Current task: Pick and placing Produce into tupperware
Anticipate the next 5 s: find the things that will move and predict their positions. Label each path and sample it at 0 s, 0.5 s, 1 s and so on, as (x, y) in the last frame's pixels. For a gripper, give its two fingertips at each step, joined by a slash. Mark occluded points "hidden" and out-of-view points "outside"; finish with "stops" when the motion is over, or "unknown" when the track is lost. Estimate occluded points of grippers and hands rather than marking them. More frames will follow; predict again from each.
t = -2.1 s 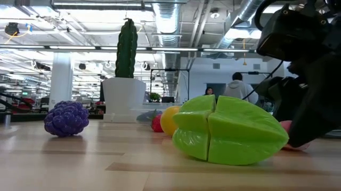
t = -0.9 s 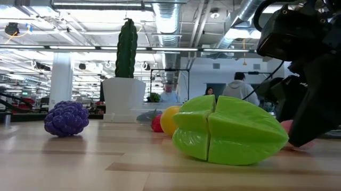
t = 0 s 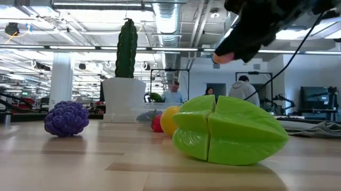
pink toy peach: (223, 55) (202, 58) (181, 70) (165, 80) (162, 86) (163, 91) (164, 97) hidden hidden hidden hidden
robot's left gripper: outside outside outside outside outside outside outside outside outside outside (58, 16)/(52, 8)
robot's right gripper: (216, 54)/(214, 62) (196, 57)/(197, 62) (175, 65)/(177, 69) (159, 81)/(161, 84) (156, 80)/(158, 84) (160, 95)/(163, 98) (159, 96)/(162, 99) (158, 95)/(162, 99) (167, 48)/(169, 56) (223, 21)/(216, 33) outside/(256, 13)

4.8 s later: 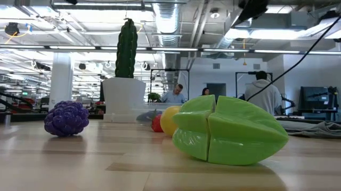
robot's left gripper: (78, 4)/outside (17, 4)/outside outside outside (23, 63)/outside (18, 89)/outside (9, 113)/outside (1, 128)/outside (16, 125)/outside (0, 151)/outside (14, 150)/outside
robot's right gripper: (253, 6)/(241, 21) outside/(270, 9) outside/(293, 12) outside outside outside outside outside outside outside outside

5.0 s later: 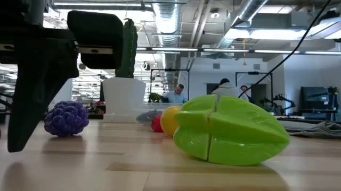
red toy cherry: hidden hidden hidden (54, 100) (140, 66) (168, 62) (169, 62) (169, 66) (168, 73) (166, 82) (163, 91)
robot's left gripper: (14, 150)/outside outside outside (73, 111)/(38, 112) (149, 76)/(131, 76) (172, 68)/(163, 69) (172, 68)/(166, 69) (170, 69)/(167, 70) (171, 74)/(169, 75) (167, 84)/(165, 86) (164, 96)/(162, 97)

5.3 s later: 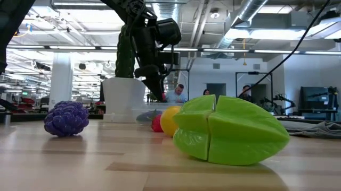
robot's left gripper: (162, 99)/(161, 101) (164, 98)/(163, 100) (161, 76)/(160, 76) (147, 9)/(146, 5) outside (84, 3)/outside (50, 36)/(31, 30) (61, 59)/(35, 59) (83, 74)/(44, 79) (87, 91)/(40, 97) (95, 95)/(46, 104)
robot's right gripper: outside outside outside outside (299, 37)/(305, 51) (287, 39)/(296, 52) (271, 40)/(280, 52) (266, 32)/(276, 49) (281, 22)/(290, 45) (283, 22)/(291, 45) (287, 18)/(294, 44)

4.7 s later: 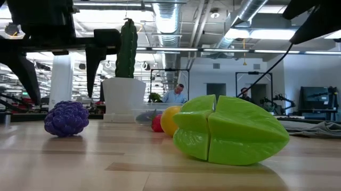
purple toy grapes: (67, 119) (67, 119) (66, 119) (64, 119) (65, 118) (70, 113) (111, 85) (146, 65) (159, 69) (167, 77) (172, 89)
robot's left gripper: (89, 98)/(41, 105) (95, 99)/(47, 108) (98, 118)/(47, 126) (89, 121)/(46, 125) (82, 129)/(45, 132) (81, 129)/(51, 131) (120, 101)/(95, 102) (153, 74)/(137, 75) (162, 76)/(152, 78) (169, 77)/(163, 80) (166, 98)/(163, 100)

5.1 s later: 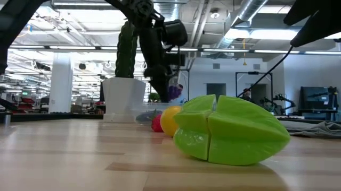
purple toy grapes: (172, 93) (169, 98) (169, 98) (165, 108) (163, 116) stops
robot's left gripper: (167, 100)/(165, 102) (164, 105)/(164, 107) (163, 105)/(163, 107) (163, 104)/(163, 107) (150, 105)/(148, 105) (161, 62)/(159, 58) (142, 8)/outside outside (86, 15)/(80, 8) (71, 8)/outside (69, 12)/(64, 4)
robot's right gripper: (285, 25)/(293, 47) (285, 29)/(292, 48) (285, 29)/(292, 48) (285, 28)/(292, 48) (285, 29)/(292, 48) (285, 30)/(293, 49) (289, 38)/(294, 57) (273, 11)/(266, 46) (221, 1)/(228, 43) outside/(214, 49) (194, 29)/(217, 88)

